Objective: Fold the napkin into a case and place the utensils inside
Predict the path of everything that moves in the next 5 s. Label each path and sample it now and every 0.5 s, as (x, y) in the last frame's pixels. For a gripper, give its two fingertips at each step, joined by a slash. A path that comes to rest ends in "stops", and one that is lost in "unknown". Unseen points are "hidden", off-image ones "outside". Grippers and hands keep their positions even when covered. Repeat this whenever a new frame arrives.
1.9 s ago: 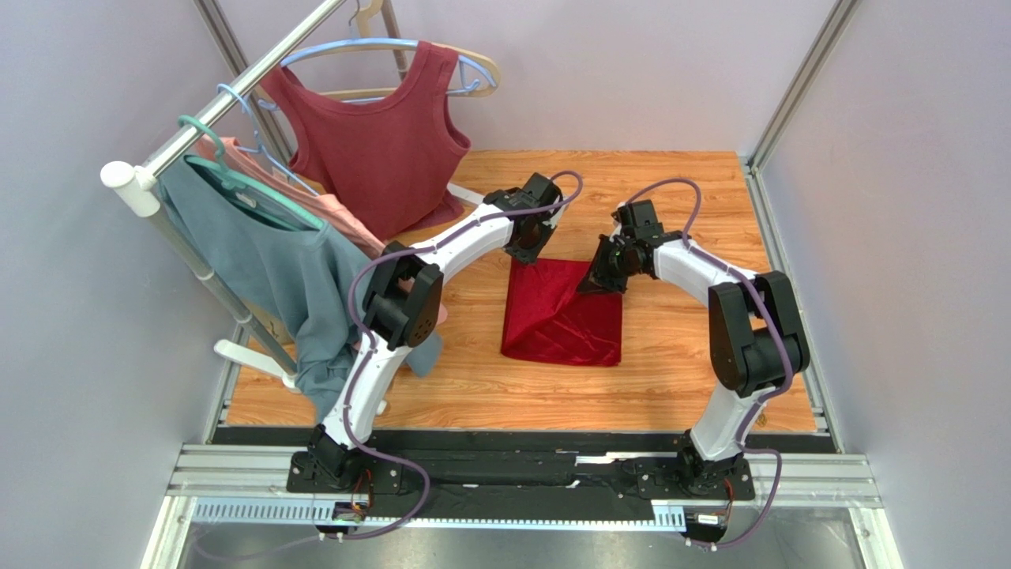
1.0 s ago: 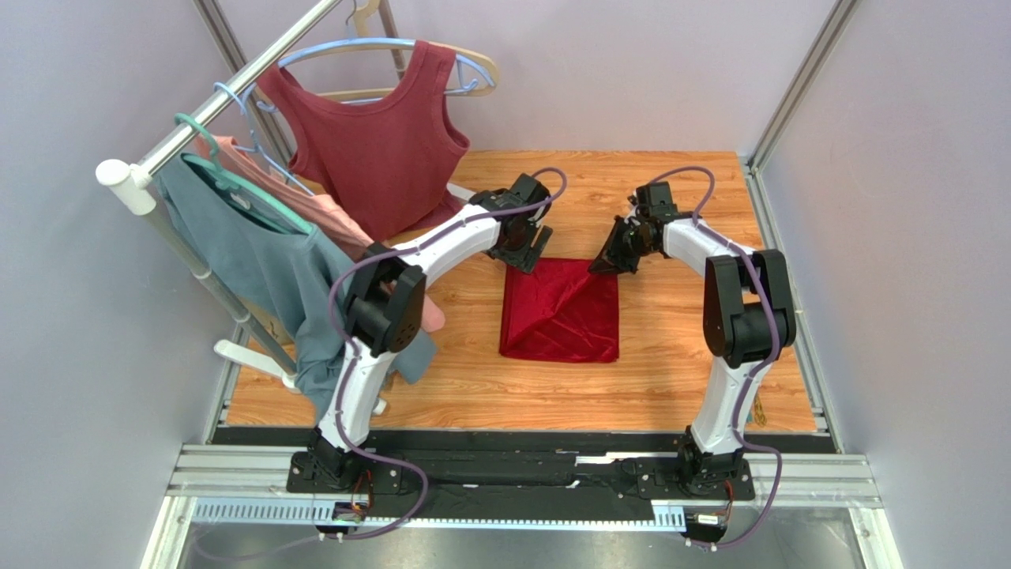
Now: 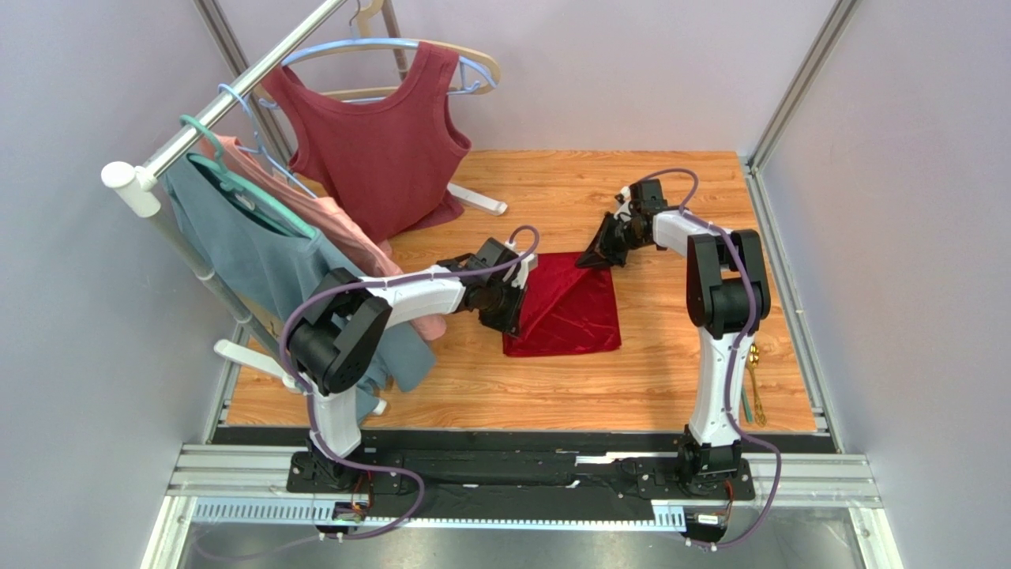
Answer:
robot's left gripper: (519, 335)/(519, 335) (517, 345)/(517, 345) (525, 345)/(525, 345) (531, 367)/(540, 371) (512, 267)/(541, 273) (501, 275)/(521, 279) (508, 278)/(513, 279) (506, 273)/(516, 275) (508, 278)/(509, 278) (501, 272)/(501, 272) (496, 266)/(496, 266)
robot's right gripper: (580, 264)/(580, 264) (583, 257)/(583, 257) (587, 258)/(587, 258) (605, 248)/(606, 248) (591, 308)/(604, 312) (600, 333)/(605, 334) (596, 329)/(600, 330) (594, 328)/(598, 330) stops

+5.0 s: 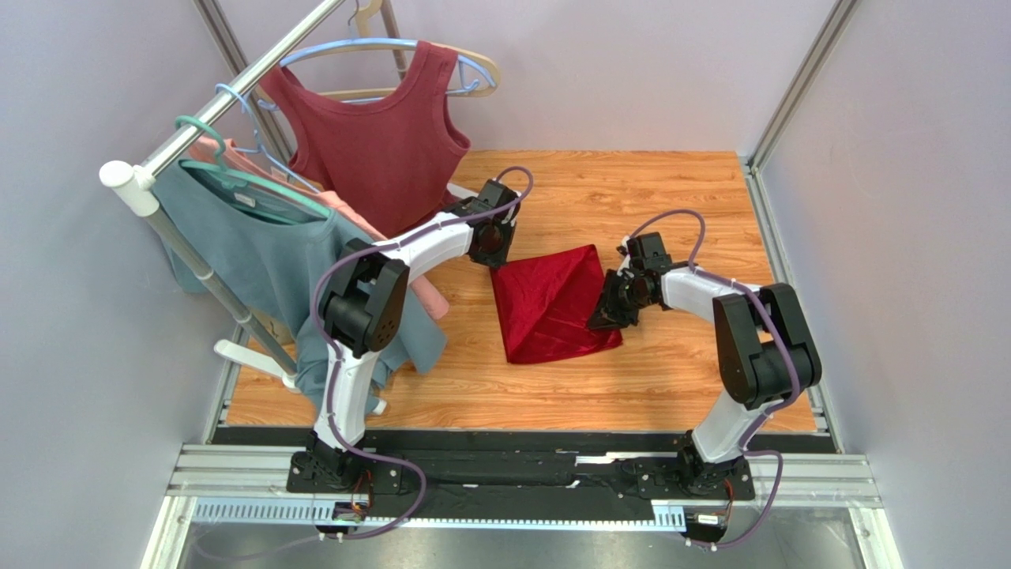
robot's left gripper: (496, 266)/(496, 266) (497, 265)/(497, 265) (495, 263)/(495, 263) (495, 262)/(495, 262) (496, 263)/(496, 263) (494, 262)/(494, 262) (493, 263)/(493, 263) (491, 264)/(492, 264) (467, 265)/(497, 267) (476, 270)/(498, 267) (490, 265)/(490, 265)
robot's right gripper: (589, 326)/(592, 327) (557, 322)/(564, 323) (494, 335)/(494, 335) (500, 362)/(500, 362) (499, 340)/(499, 340) (510, 353)/(510, 353) (507, 307)/(507, 307) (507, 318)/(507, 318) (506, 317)/(506, 317) (506, 317)/(506, 317) (512, 319)/(516, 319)

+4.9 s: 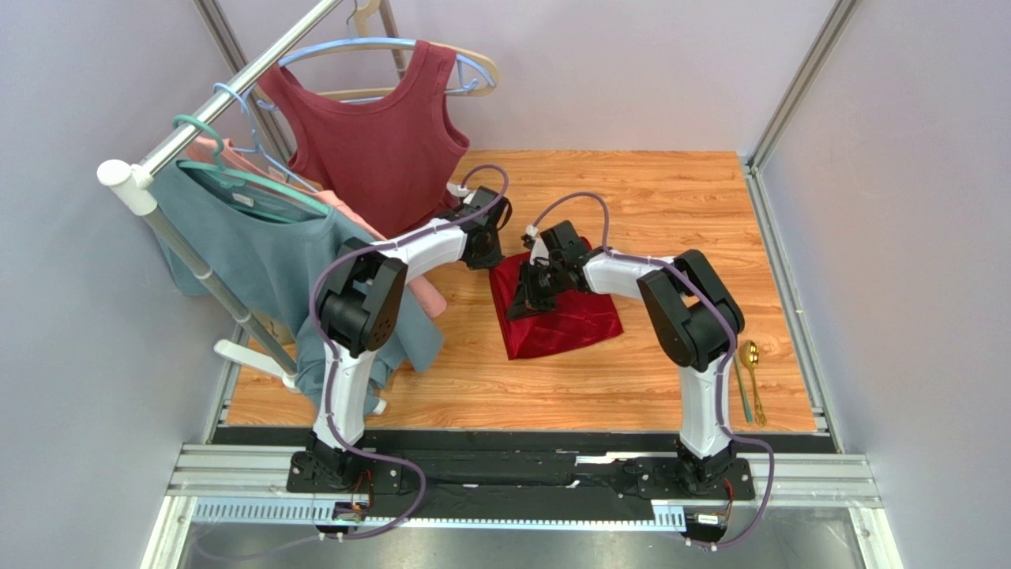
red cloth napkin: (553, 299) (553, 299) (553, 301) (553, 302) (552, 303) (547, 310) (466, 334) (445, 339) (483, 338) (508, 337) (514, 336)
robot's left gripper: (489, 265)/(489, 265) (492, 267)/(492, 267) (493, 268)/(493, 268) (494, 268)/(494, 268) (494, 268)/(494, 268) (493, 268)/(493, 268) (453, 263)/(453, 263) (454, 243)/(454, 243) (529, 283)/(529, 283) (554, 276)/(554, 276) (538, 247)/(569, 254)
robot's right gripper: (509, 317)/(510, 317) (510, 346)/(522, 341) (513, 352)/(526, 344) (512, 348)/(528, 338) (503, 351)/(518, 342) (510, 351)/(510, 351) (448, 372)/(448, 372) (437, 362)/(437, 362) (539, 375)/(539, 375) (559, 370)/(559, 370) (576, 340)/(590, 343)

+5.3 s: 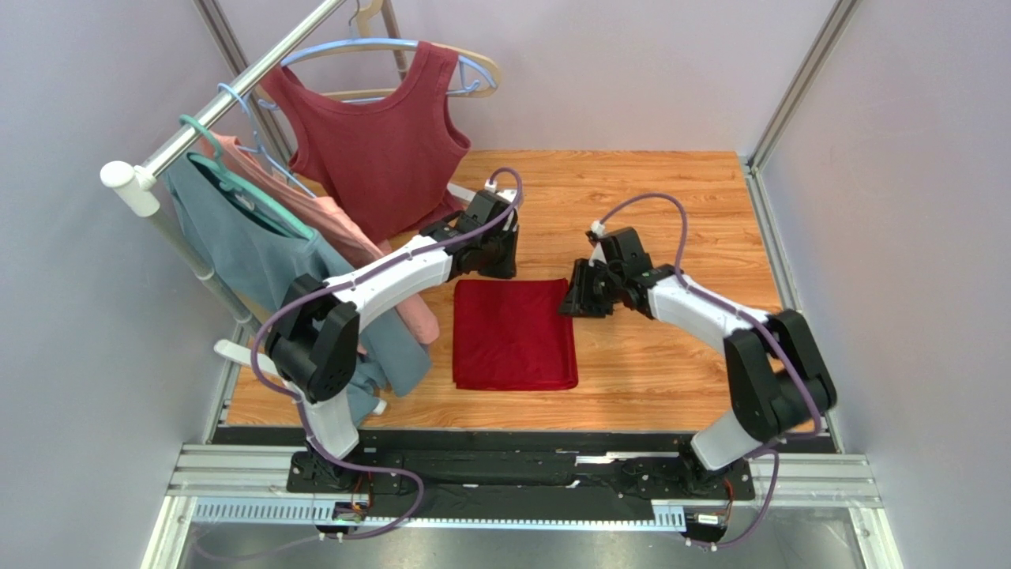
red cloth napkin: (515, 335) (521, 330) (559, 338) (562, 340) (561, 329) (559, 329) (559, 329) (555, 330) (552, 336) stops
robot's left gripper: (512, 271)/(514, 272) (511, 294)/(514, 294) (530, 316)/(542, 317) (520, 312)/(530, 313) (494, 310)/(521, 316) (475, 333)/(496, 333) (465, 322)/(485, 319) (465, 318)/(485, 316) (462, 309)/(486, 305) (466, 307)/(490, 301) (488, 334)/(513, 322)
robot's right gripper: (559, 312)/(566, 313) (563, 290)/(567, 291) (572, 249)/(581, 249) (576, 335)/(587, 337) (570, 309)/(585, 309) (542, 375)/(565, 360) (531, 378)/(547, 360) (530, 365)/(537, 359) (514, 370)/(514, 370) (519, 353)/(519, 353) (516, 342)/(516, 342)

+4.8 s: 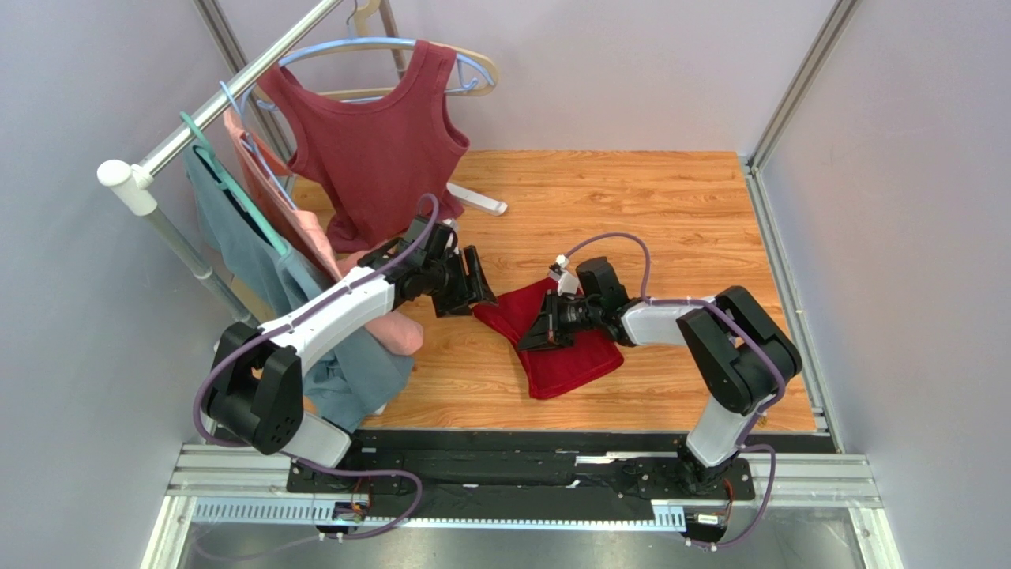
robot's left gripper: (472, 312)/(496, 303) (488, 345)/(513, 328) (503, 338)/(524, 319) (515, 333)/(519, 328) (513, 332)/(513, 332) (518, 330)/(518, 330) (534, 319)/(534, 319) (534, 323)/(534, 323) (526, 326)/(526, 326) (496, 334)/(524, 331) (449, 304)/(484, 298)
robot's right gripper: (517, 346)/(517, 346) (516, 344)/(516, 344) (516, 343)/(516, 343) (518, 346)/(519, 347) (531, 321)/(539, 322) (537, 333)/(537, 333) (531, 331)/(531, 331) (542, 322)/(542, 322) (551, 335)/(551, 335) (566, 333)/(566, 333) (512, 335)/(544, 323)

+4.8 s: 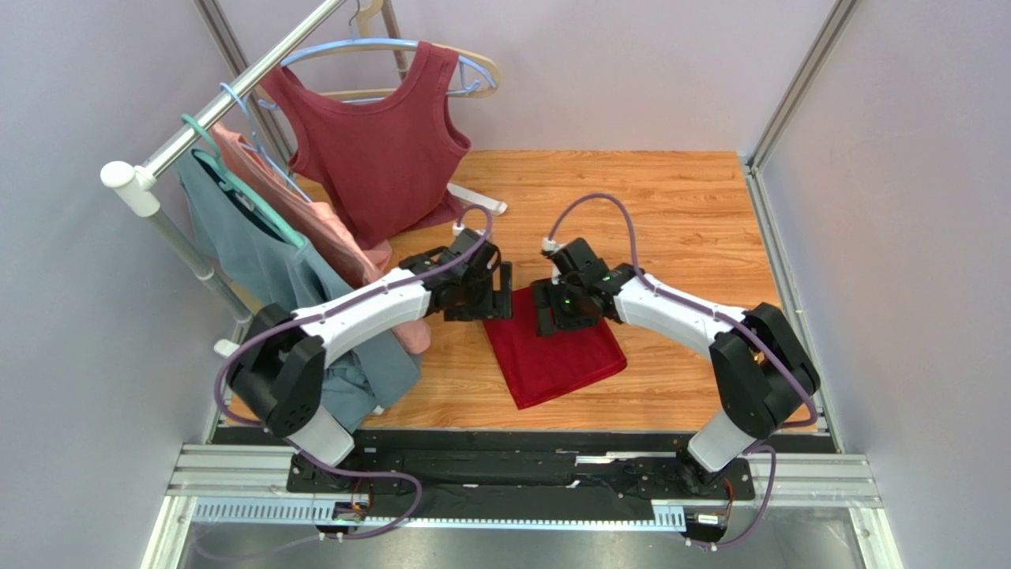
robot's left gripper: (472, 316)/(509, 314) (429, 298)/(461, 288) (428, 304)/(459, 293) (428, 306)/(460, 295) (431, 310)/(463, 298) (461, 311)/(487, 301) (472, 321)/(500, 307) (473, 319)/(502, 304) (492, 307)/(492, 307) stops
robot's right gripper: (540, 334)/(564, 329) (497, 353)/(515, 343) (497, 354)/(511, 346) (496, 356)/(511, 347) (501, 349)/(501, 349) (504, 354)/(504, 354) (505, 345)/(505, 345) (505, 341)/(505, 341) (506, 344)/(508, 345) (511, 322)/(521, 326) (518, 310)/(518, 310)

